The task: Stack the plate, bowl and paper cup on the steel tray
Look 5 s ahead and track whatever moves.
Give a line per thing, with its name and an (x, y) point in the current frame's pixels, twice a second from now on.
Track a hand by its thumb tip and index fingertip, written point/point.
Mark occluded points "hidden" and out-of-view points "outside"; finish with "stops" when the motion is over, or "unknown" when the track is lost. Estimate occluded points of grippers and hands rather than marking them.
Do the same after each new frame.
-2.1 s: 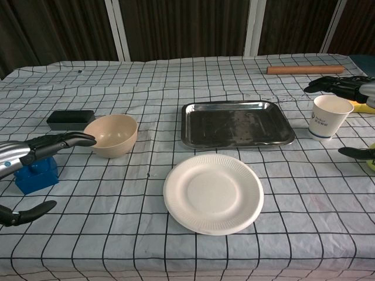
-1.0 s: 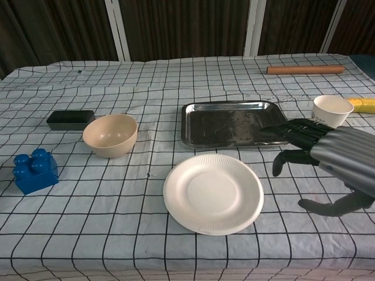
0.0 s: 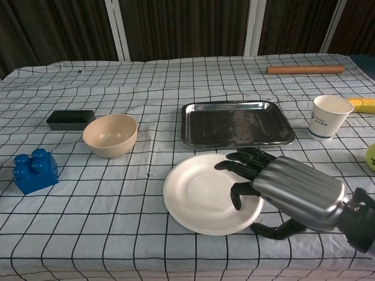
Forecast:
white paper plate: (213, 194) (210, 190) (211, 179) (219, 150) (234, 88) (246, 83) (226, 104) (229, 121) (236, 125) (244, 122) (244, 126)
right robot hand: (251, 226)/(238, 208) (241, 221)/(237, 209) (241, 201)/(239, 192) (247, 150)/(246, 142) (260, 87)/(261, 80) (259, 79)/(260, 74) (240, 109)/(240, 104) (246, 131)/(242, 121) (258, 137)/(235, 105) (279, 127)/(245, 81) (297, 115)/(260, 70)

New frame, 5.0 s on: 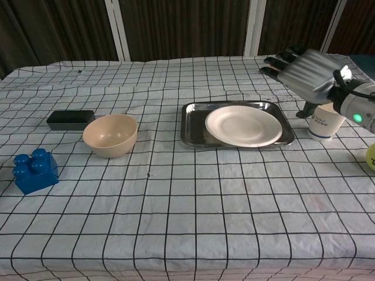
beige bowl: (111, 136) (111, 136) (111, 136) (111, 136) (123, 132) (150, 133) (202, 161) (217, 176) (217, 176) (217, 176) (215, 174)
left robot hand: outside outside (81, 154)/(105, 110) (94, 155)/(109, 133) (108, 147)/(114, 138) (131, 144)/(134, 136) (178, 176)/(184, 163) (176, 187)/(194, 156) (110, 152)/(127, 91) outside outside
right robot hand: (297, 115)/(260, 70) outside outside outside outside outside outside outside outside (309, 166)/(274, 126) (250, 194)/(229, 171)

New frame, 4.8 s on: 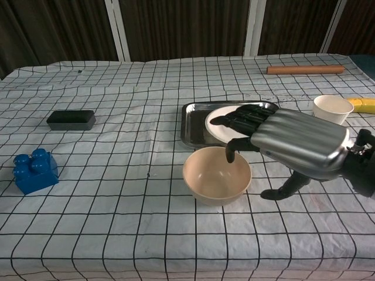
beige bowl: (217, 176) (210, 172) (226, 111) (249, 92) (249, 108) (253, 115) stops
white paper cup: (329, 117) (329, 117) (329, 117) (329, 117) (329, 117) (329, 117) (329, 117) (329, 117) (329, 117) (331, 103) (287, 69)
right robot hand: (262, 195)/(230, 161) (232, 194)/(226, 185) (247, 129)/(240, 115) (263, 105)/(258, 92) (261, 117)/(255, 104) (270, 117)/(258, 98) (351, 102)/(334, 79) (361, 117)/(347, 98) (347, 122)/(341, 111) (344, 103)/(340, 92) (299, 68)/(296, 55)

